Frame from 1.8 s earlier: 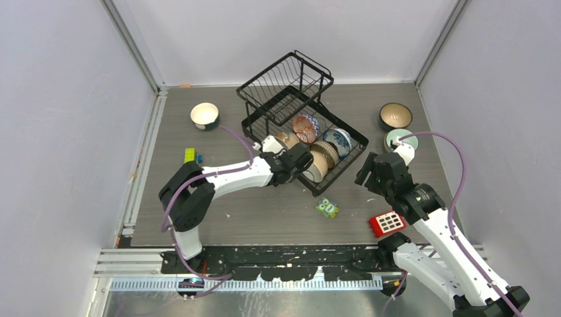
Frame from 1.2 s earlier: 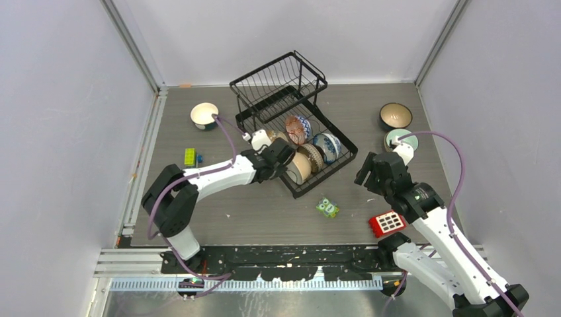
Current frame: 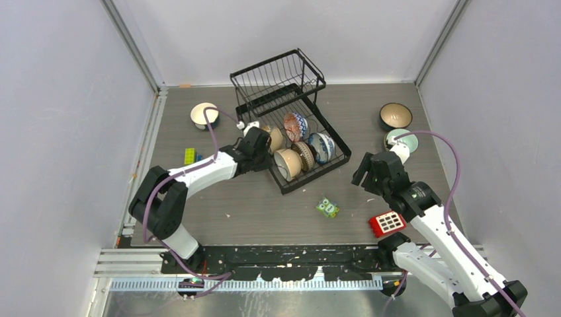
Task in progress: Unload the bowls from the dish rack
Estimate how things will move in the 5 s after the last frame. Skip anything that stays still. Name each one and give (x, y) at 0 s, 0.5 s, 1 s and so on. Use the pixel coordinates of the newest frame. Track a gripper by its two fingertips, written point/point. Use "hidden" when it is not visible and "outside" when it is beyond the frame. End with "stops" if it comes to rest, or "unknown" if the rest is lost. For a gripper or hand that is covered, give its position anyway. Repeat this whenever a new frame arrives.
robot's left gripper: (267, 165)/(270, 164) (264, 164)/(266, 164) (247, 175)/(268, 172) (241, 178)/(266, 174) (243, 176)/(266, 173) (299, 159)/(316, 157) (320, 150)/(334, 148) (313, 149)/(325, 146) (316, 147)/(325, 144) (319, 149)/(325, 147) (325, 148)/(326, 147)
robot's right gripper: (355, 175)/(374, 182) (355, 175)/(374, 182) (351, 171)/(373, 179) (351, 166)/(374, 173) (352, 159)/(374, 166) (355, 168)/(375, 177) (359, 172)/(378, 180) stops

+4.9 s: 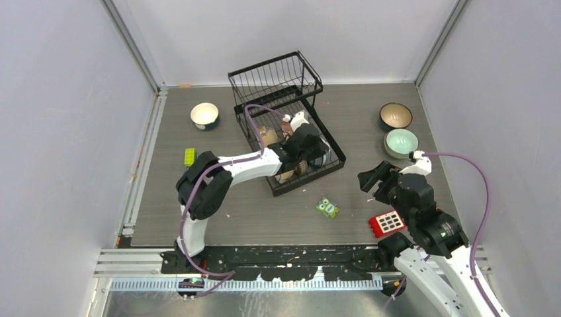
blue and white floral bowl: (316, 151) (316, 151) (316, 151) (316, 152) (315, 152) (315, 152) (318, 141) (320, 140) (320, 156) (293, 185) (280, 202)
robot's left gripper: (324, 148)/(326, 147) (324, 148)/(325, 147) (323, 149)/(325, 148) (323, 150)/(324, 149) (322, 149)/(323, 149) (319, 149)/(320, 148) (323, 138)/(324, 137) (325, 138)/(326, 138) (331, 164)/(332, 165) (292, 207)/(293, 209) (275, 223)/(274, 225)
robot's right gripper: (359, 175)/(379, 183) (359, 175)/(379, 183) (359, 175)/(379, 183) (360, 175)/(379, 183) (361, 175)/(380, 183) (361, 175)/(380, 183) (361, 175)/(379, 183) (364, 173)/(383, 180) (373, 160)/(395, 165) (330, 163)/(350, 160) (305, 191)/(323, 179)

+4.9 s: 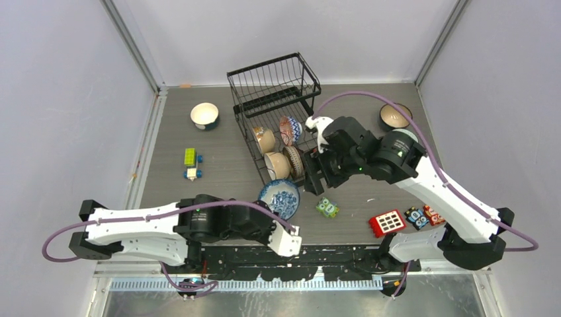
blue and white floral bowl: (280, 199) (283, 213) (284, 222) (284, 226) (283, 227) (291, 220) (308, 202) (315, 187) (313, 184) (312, 184) (307, 183)
robot's left gripper: (276, 220)/(276, 222) (273, 231)/(272, 233) (273, 236)/(272, 237) (273, 240)/(272, 241) (273, 241)/(271, 243) (279, 215)/(269, 245) (265, 191)/(280, 222) (263, 181)/(292, 181) (276, 187)/(290, 182) stops
robot's right gripper: (307, 187)/(326, 176) (300, 196)/(315, 184) (297, 210)/(307, 201) (293, 212)/(300, 206) (296, 214)/(296, 213) (300, 207)/(301, 207) (329, 189)/(330, 189) (334, 183)/(334, 183) (330, 182)/(331, 182) (330, 182)/(331, 182) (326, 183)/(326, 183)

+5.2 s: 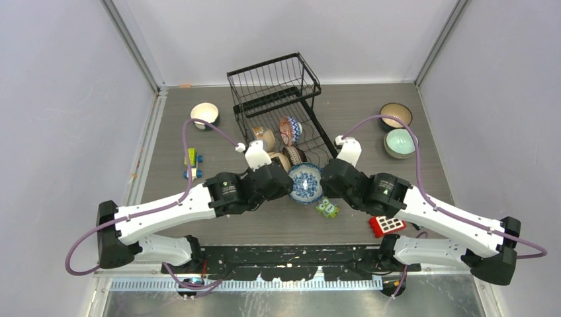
blue and white floral bowl: (305, 183) (304, 183) (303, 185) (274, 159) (213, 135) (183, 126) (174, 123) stops
robot's left gripper: (281, 185)/(292, 181) (287, 186)/(289, 186) (286, 187)/(287, 187) (258, 165)/(259, 165) (196, 146)/(197, 145) (173, 142)/(173, 141) (168, 142)/(169, 141) (169, 137)/(169, 136) (169, 140)/(169, 139) (170, 139)/(170, 138) (168, 138)/(170, 134)
robot's right gripper: (323, 182)/(324, 182) (322, 181)/(323, 181) (313, 180)/(327, 181) (315, 173)/(340, 171) (326, 182)/(349, 178) (329, 187)/(352, 183) (330, 184)/(352, 179) (326, 182)/(349, 177) stops

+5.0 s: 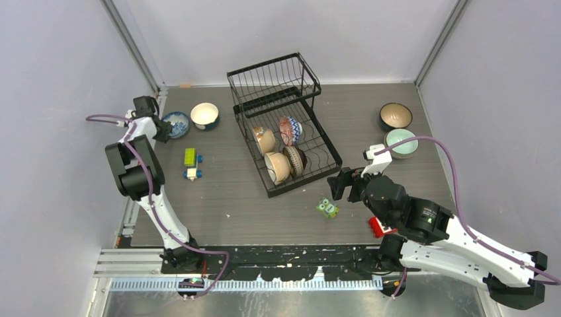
robot's left gripper: (168, 138)/(170, 133) (168, 142)/(175, 125) (174, 134)/(189, 113) (233, 162)/(257, 155) (271, 171)/(295, 166) (277, 169)/(299, 160) (287, 166)/(307, 157) (291, 168)/(308, 160) (294, 163)/(305, 156) stops
robot's right gripper: (328, 178)/(352, 174) (329, 179)/(353, 174) (329, 172)/(355, 167) (319, 164)/(344, 163) (325, 168)/(348, 172) (328, 170)/(350, 174) (328, 174)/(350, 178) (333, 175)/(354, 178) stops

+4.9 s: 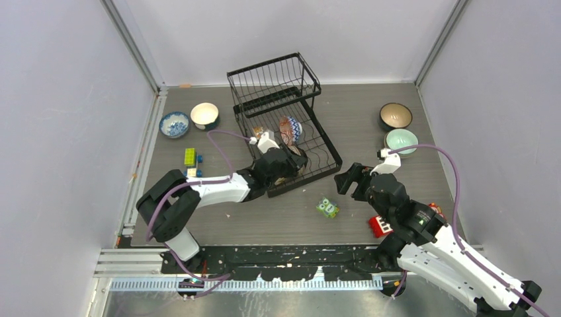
brown patterned bowl: (295, 160) (296, 160) (298, 160) (300, 159) (299, 156) (301, 154) (299, 153) (290, 154) (280, 158) (267, 182) (280, 194)
robot's left gripper: (297, 161)/(303, 158) (298, 159)/(301, 157) (300, 157)/(302, 156) (305, 155)/(306, 154) (304, 153)/(305, 153) (307, 150)/(308, 150) (312, 148)/(313, 147) (316, 151)/(317, 152) (282, 171)/(284, 172) (273, 205)/(273, 208) (275, 217)/(274, 219)
robot's right gripper: (336, 177)/(357, 180) (336, 177)/(357, 180) (336, 177)/(357, 180) (336, 177)/(357, 180) (337, 177)/(358, 180) (338, 177)/(359, 180) (340, 177)/(362, 180) (344, 169)/(366, 171) (334, 151)/(357, 149) (308, 164)/(330, 158) (297, 186)/(316, 179)

